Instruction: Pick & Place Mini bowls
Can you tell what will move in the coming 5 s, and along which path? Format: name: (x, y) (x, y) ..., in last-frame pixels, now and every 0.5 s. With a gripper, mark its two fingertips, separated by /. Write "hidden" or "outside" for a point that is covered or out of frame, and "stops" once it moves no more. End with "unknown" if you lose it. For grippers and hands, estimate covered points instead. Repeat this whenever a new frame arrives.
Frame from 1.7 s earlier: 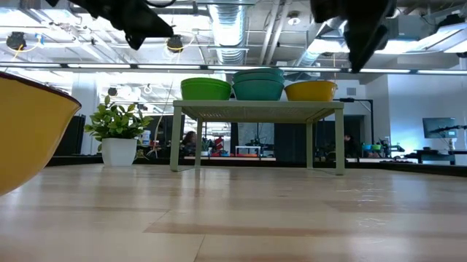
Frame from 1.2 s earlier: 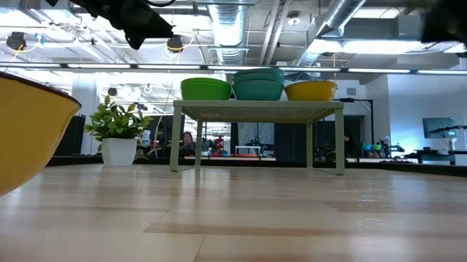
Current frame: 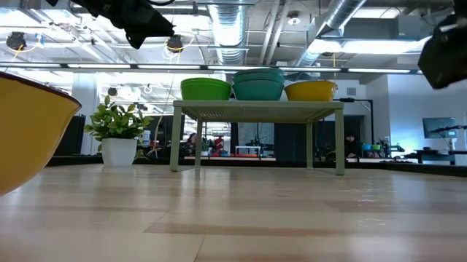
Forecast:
yellow mini bowl: hidden (461, 89) (368, 61) (321, 51) (320, 56) (320, 62) (318, 68) (316, 74) (314, 80) (312, 86) (312, 87)
robot's right gripper: outside outside (339, 87)/(339, 87) (337, 50)/(338, 50) (336, 53)/(336, 53) (333, 61)/(333, 61) (330, 69)/(330, 69) (327, 74)/(327, 74) (323, 86)/(323, 86) (320, 86)/(322, 87) (318, 86)/(320, 87)

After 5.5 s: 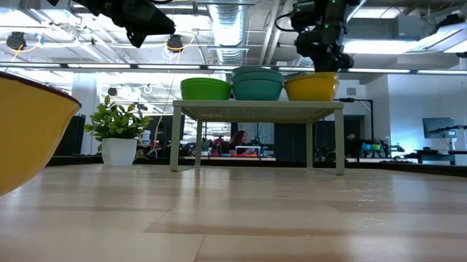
robot's left gripper: (173, 31)/(172, 27) (173, 31)/(172, 27) (173, 31)/(172, 27) (173, 30)/(171, 25) outside outside outside outside outside outside outside
robot's right gripper: (318, 86)/(320, 88) (318, 85)/(321, 86) (319, 86)/(321, 87) (315, 67)/(317, 68) (307, 13)/(306, 17) outside outside outside outside outside outside/(135, 23)

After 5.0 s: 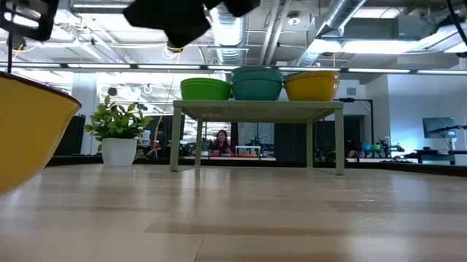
yellow mini bowl: (26, 130) (29, 130) (37, 101) (74, 59) (165, 26) (182, 26) (199, 26) (208, 25) (214, 24) (243, 45) (297, 30)
robot's left gripper: outside outside outside outside (128, 17)/(126, 17) (163, 49)/(161, 50) (159, 35)/(157, 36) (163, 30)/(159, 31) outside (208, 4)/(188, 10) outside
robot's right gripper: outside/(135, 23) outside/(182, 24) outside/(186, 26) (244, 1)/(211, 36) outside (272, 12)/(252, 21) (254, 1)/(228, 18) outside outside (255, 24)/(255, 25) (307, 4)/(306, 4)

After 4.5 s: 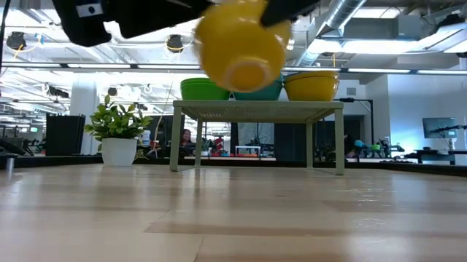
yellow mini bowl: (243, 45) (297, 30) (313, 50) (313, 65) (314, 68) (313, 71) (313, 73) stops
robot's left gripper: (208, 4)/(188, 10) outside outside outside outside outside outside outside outside (122, 16)/(116, 10) (116, 34)/(108, 29)
robot's right gripper: (255, 24)/(255, 25) (307, 4)/(306, 4) (312, 52)/(312, 52) (309, 70)/(309, 70) (310, 73)/(310, 73) (310, 72)/(310, 72) (302, 33)/(302, 34) outside (340, 28)/(337, 31) (363, 24)/(360, 27) (375, 21)/(372, 24)

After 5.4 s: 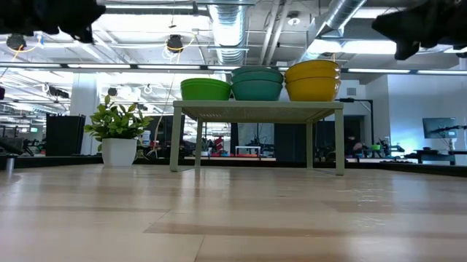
robot's left gripper: (105, 9)/(95, 3) (104, 23)/(93, 16) (107, 23)/(97, 15) stops
robot's right gripper: (377, 19)/(373, 23) (372, 38)/(369, 41) (375, 37)/(370, 40) (378, 35)/(373, 39) (377, 53)/(372, 54) stops

